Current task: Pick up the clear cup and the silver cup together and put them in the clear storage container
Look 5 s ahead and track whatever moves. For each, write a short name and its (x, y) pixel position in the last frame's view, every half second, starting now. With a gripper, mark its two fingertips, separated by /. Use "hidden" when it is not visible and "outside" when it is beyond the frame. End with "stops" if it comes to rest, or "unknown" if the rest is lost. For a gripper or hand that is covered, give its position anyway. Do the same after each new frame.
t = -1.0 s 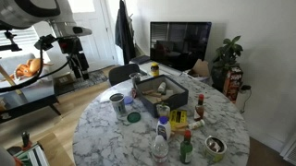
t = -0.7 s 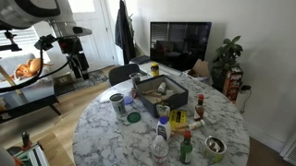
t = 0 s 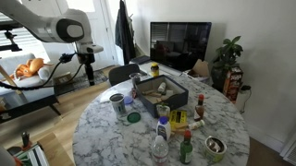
silver cup: (118, 104) (118, 104) (118, 104) (118, 104) (118, 104) (119, 103) (119, 102) (120, 101) (117, 90) (122, 82) (128, 76)
clear plastic cup: (126, 96) (126, 96) (126, 96) (126, 96) (126, 96) (126, 96) (125, 95) (125, 93) (119, 82) (121, 75) (127, 70)
gripper: (93, 85)/(92, 79) (104, 88)/(106, 80) (108, 94)/(111, 86) (114, 94)/(118, 87) (117, 96)/(121, 89) (120, 100)/(123, 93) (122, 101)/(123, 98) (123, 96)/(123, 96) (118, 88)/(118, 88) (117, 76)/(116, 76) (119, 75)/(119, 75)

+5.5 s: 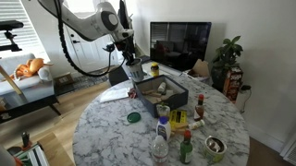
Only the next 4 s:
silver cup: (136, 70) (141, 78) (146, 85) (150, 93) (149, 98) stops
clear plastic cup: (133, 65) (138, 72) (142, 79) (147, 85) (145, 89) stops
gripper: (134, 68)/(134, 67) (144, 75)/(143, 75) (149, 82)/(149, 82) (149, 90)/(149, 90) (148, 94)/(147, 94) (149, 95)/(147, 91) (152, 86)/(147, 81) (145, 63)/(140, 59) (134, 54)/(130, 51)

